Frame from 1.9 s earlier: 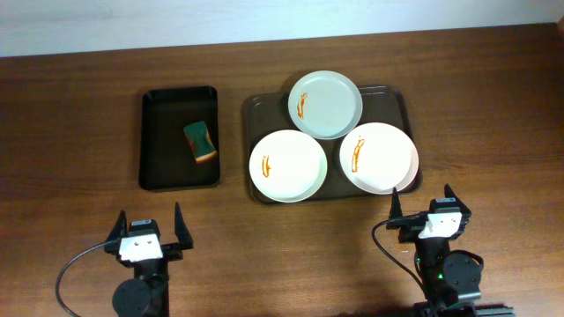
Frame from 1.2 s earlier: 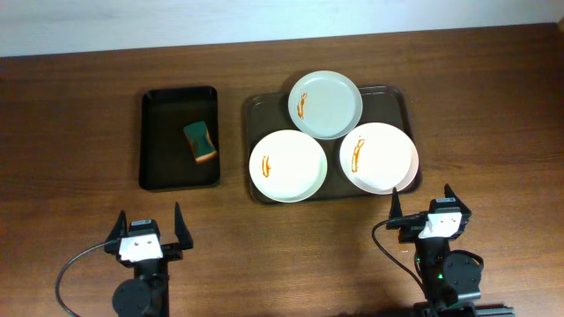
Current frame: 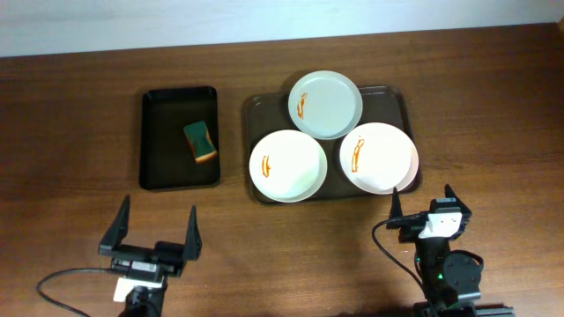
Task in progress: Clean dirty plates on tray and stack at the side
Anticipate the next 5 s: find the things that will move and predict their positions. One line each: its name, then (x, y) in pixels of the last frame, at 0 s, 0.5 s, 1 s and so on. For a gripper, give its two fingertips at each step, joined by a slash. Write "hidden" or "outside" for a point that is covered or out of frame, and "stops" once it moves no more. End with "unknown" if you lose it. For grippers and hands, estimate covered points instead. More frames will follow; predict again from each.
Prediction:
green and orange sponge: (200, 142) (200, 142) (200, 142) (200, 142) (199, 143) (193, 144) (191, 145) (189, 146) (187, 147) stops
robot's left gripper: (127, 197)/(188, 205) (172, 125)/(213, 136) (164, 124)/(203, 114) (182, 151)/(206, 140) (192, 162)/(207, 156) (189, 161)/(201, 157) (189, 149)/(189, 149) (173, 138)/(203, 130) (184, 137)/(189, 136) (172, 165)/(197, 159) (169, 150)/(202, 143)

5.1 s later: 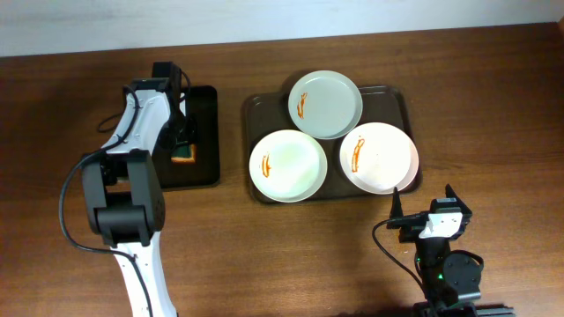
green and orange sponge: (183, 144) (177, 125) (176, 120) (174, 114) (172, 108) (177, 116) (184, 128) (170, 103) (173, 133) (183, 129) (222, 131)
robot's left gripper: (174, 149)/(197, 144) (177, 124)/(177, 124) (176, 118)/(176, 118) (179, 124)/(179, 124) (181, 109)/(181, 109) (178, 110)/(178, 110) (182, 105)/(182, 105) (174, 107)/(174, 107) (160, 96)/(160, 96) (160, 102)/(160, 101) (176, 84)/(176, 84)

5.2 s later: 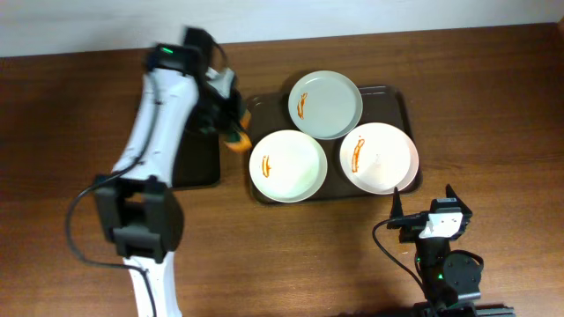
green and orange sponge: (238, 131) (265, 150) (286, 165) (286, 165) (286, 165) (286, 165) (286, 163) (286, 161) stops
robot's left gripper: (236, 128)/(236, 128) (281, 165)/(293, 165) (211, 120)/(257, 114) (186, 142)/(230, 133) (187, 142)/(231, 133) (187, 142)/(231, 133) (189, 142)/(233, 133) (229, 151)/(268, 146) (264, 155)/(290, 155) (277, 163)/(295, 163) (289, 167)/(289, 167)
robot's right gripper: (398, 189)/(446, 186) (398, 189)/(446, 186) (398, 189)/(446, 186) (362, 217)/(399, 181) (340, 128)/(354, 121) (323, 149)/(331, 149) (323, 159)/(325, 159) stops

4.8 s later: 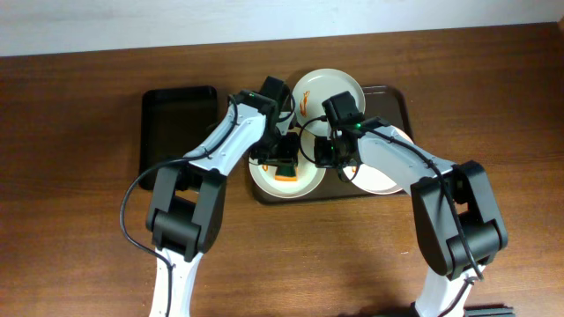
green and orange sponge: (286, 161) (295, 158) (267, 165) (264, 161) (262, 157) (229, 142) (177, 122) (187, 146) stops
cream plate: (287, 162) (287, 162) (287, 162) (285, 161) (284, 161) (283, 160) (284, 159) (316, 132) (286, 99) (295, 119) (419, 116)
robot's left gripper: (280, 165)/(296, 165) (296, 157)/(296, 157) (263, 164)/(263, 164) (273, 141)/(273, 141) (263, 154)/(263, 154) (238, 138)/(238, 138) (174, 119)/(174, 119) (171, 151)/(208, 141) (158, 130)/(198, 118) stops
robot's right gripper: (324, 159)/(324, 159) (324, 159)/(324, 159) (324, 159)/(324, 159) (322, 159)/(322, 159) (323, 159)/(323, 159) (320, 160)/(321, 160) (322, 151)/(323, 151) (350, 111)/(350, 111) (318, 87)/(318, 87) (323, 93)/(323, 93) (493, 111)/(493, 111)

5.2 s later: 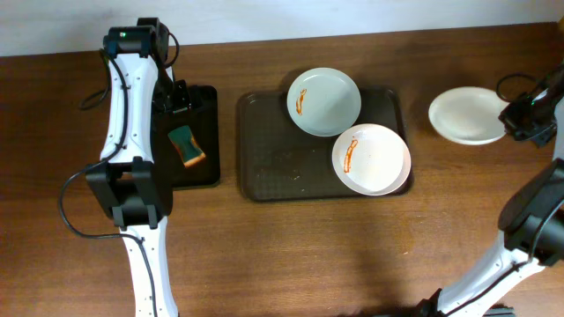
pale blue plate: (323, 102) (323, 102) (323, 102) (308, 118) (276, 153) (278, 160) stops
pale pink plate: (371, 159) (371, 159) (371, 159) (370, 159) (368, 159) (368, 159) (366, 154) (365, 148) stops
robot's left gripper: (158, 130)/(198, 118) (158, 130)/(198, 118) (158, 130)/(198, 118) (158, 130)/(198, 118) (158, 130)/(198, 118) (159, 130)/(198, 118) (158, 130)/(198, 118) (159, 130)/(198, 118) (158, 130)/(198, 118) (157, 125)/(197, 113) (164, 164)/(199, 149)
robot's right gripper: (507, 130)/(508, 130) (417, 77)/(452, 92) (348, 95)/(370, 94) (344, 109)/(348, 109) (312, 150)/(312, 150) (391, 151)/(392, 151) (364, 124)/(364, 124) (311, 127)/(331, 127) (307, 152)/(321, 150) (311, 157)/(313, 157) (311, 157)/(312, 157)

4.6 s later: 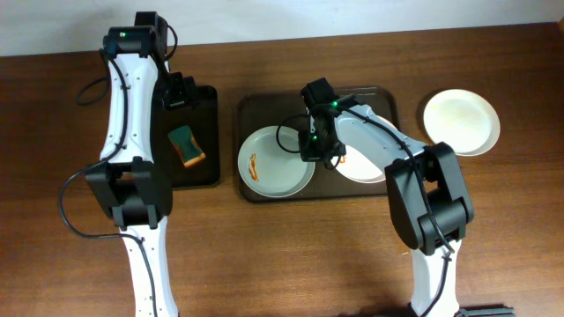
green and orange sponge: (187, 146) (193, 149) (200, 138) (207, 124) (242, 127) (262, 160) (264, 166) (259, 165) (252, 157) (242, 139) (213, 141)
robot's left gripper: (152, 119)/(192, 108) (174, 156)/(208, 140) (169, 98)/(169, 98) (174, 109)/(174, 109) (246, 125)/(246, 125) (242, 158)/(258, 157) (268, 165)/(268, 165) (277, 163)/(277, 163) (238, 144)/(238, 144) (242, 163)/(242, 163) (174, 127)/(174, 127)

